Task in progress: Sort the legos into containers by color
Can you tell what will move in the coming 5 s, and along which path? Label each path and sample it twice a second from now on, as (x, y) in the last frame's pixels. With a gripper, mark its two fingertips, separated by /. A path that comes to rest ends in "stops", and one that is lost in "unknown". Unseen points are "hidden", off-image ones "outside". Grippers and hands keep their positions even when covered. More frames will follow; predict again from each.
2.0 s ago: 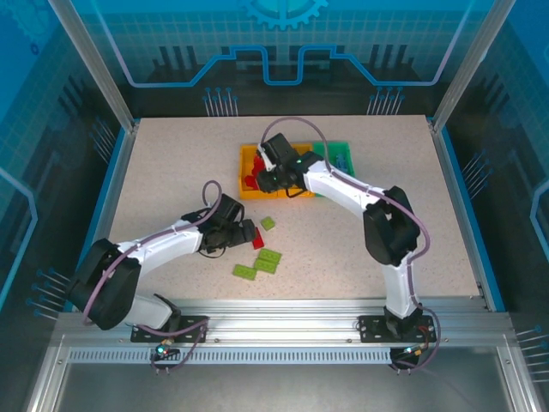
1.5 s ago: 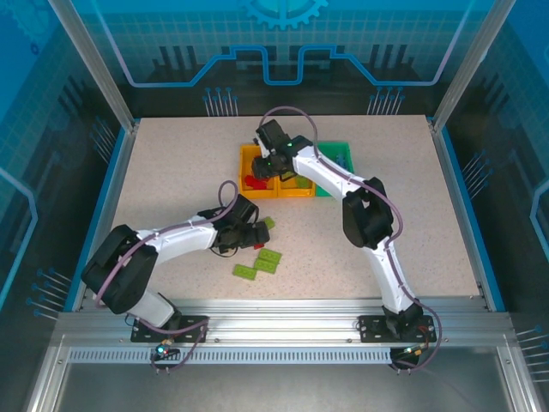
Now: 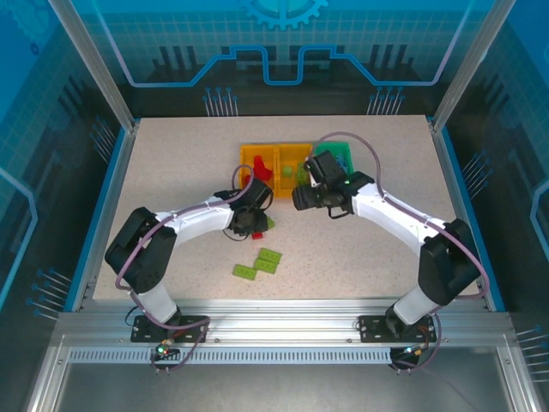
red lego brick: (256, 229) hidden hidden (256, 171) stops
small square green lego brick: (268, 223) (268, 223) hidden hidden hidden hidden hidden hidden hidden (291, 181) (291, 181)
robot's left gripper: (251, 228)/(260, 226) (250, 174)/(258, 172) (251, 167)/(262, 164) (242, 165)/(268, 156) (222, 191)/(249, 183) (222, 227)/(250, 221) (225, 255)/(254, 254) (227, 269)/(256, 273) (231, 270)/(258, 276) (236, 271)/(254, 275) (239, 251)/(258, 255)
robot's right gripper: (300, 198)/(322, 193) (283, 229)/(304, 220) (260, 231)/(279, 221) (266, 229)/(272, 225) (276, 190)/(283, 187) (288, 171)/(294, 169) (283, 174)/(303, 168) (286, 179)/(309, 174) (290, 183)/(314, 179) (303, 174)/(327, 171) (307, 187)/(332, 185)

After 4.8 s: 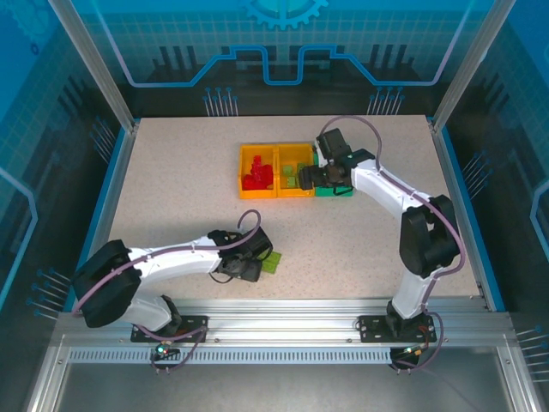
long green lego brick: (269, 256) (269, 256) (269, 256) (269, 256) hidden hidden hidden hidden hidden hidden (287, 164)
robot's left gripper: (233, 266)/(252, 271) (255, 210)/(274, 214) (284, 166)/(301, 167) (280, 167)/(307, 167) (250, 209)/(280, 214) (253, 247)/(281, 258) (259, 252)/(285, 262) (266, 251)/(284, 258) (283, 188)/(301, 192) (277, 159)/(304, 165) (261, 194)/(290, 202)
robot's right gripper: (305, 181)/(330, 178) (313, 199)/(338, 197) (319, 207)/(344, 205) (309, 218)/(333, 214) (315, 219)/(341, 215) (340, 212)/(367, 215) (343, 213)/(371, 217) (346, 216)/(373, 220) (346, 217)/(373, 221) (344, 218)/(371, 222) (343, 220)/(369, 225)

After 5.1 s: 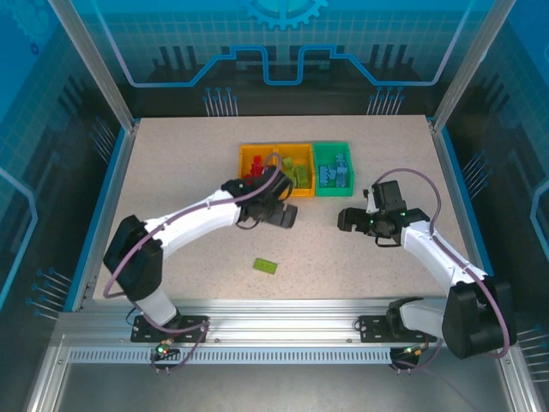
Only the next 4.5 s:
long green lego brick: (265, 266) (265, 266) hidden hidden hidden (292, 170) hidden (291, 168) stops
robot's left gripper: (258, 207)/(287, 216) (252, 254)/(281, 264) (253, 263)/(279, 272) (261, 262)/(279, 268) (280, 179)/(299, 182) (280, 163)/(306, 166) (273, 161)/(301, 163) (215, 179)/(245, 183) (174, 198)/(205, 197) (170, 201)/(198, 197)
robot's right gripper: (343, 221)/(369, 225) (342, 221)/(368, 226) (342, 222)/(369, 226) (343, 221)/(370, 226) (344, 221)/(370, 226) (345, 221)/(372, 226) (355, 209)/(385, 211) (363, 195)/(393, 196) (354, 192)/(383, 188) (352, 191)/(381, 186)

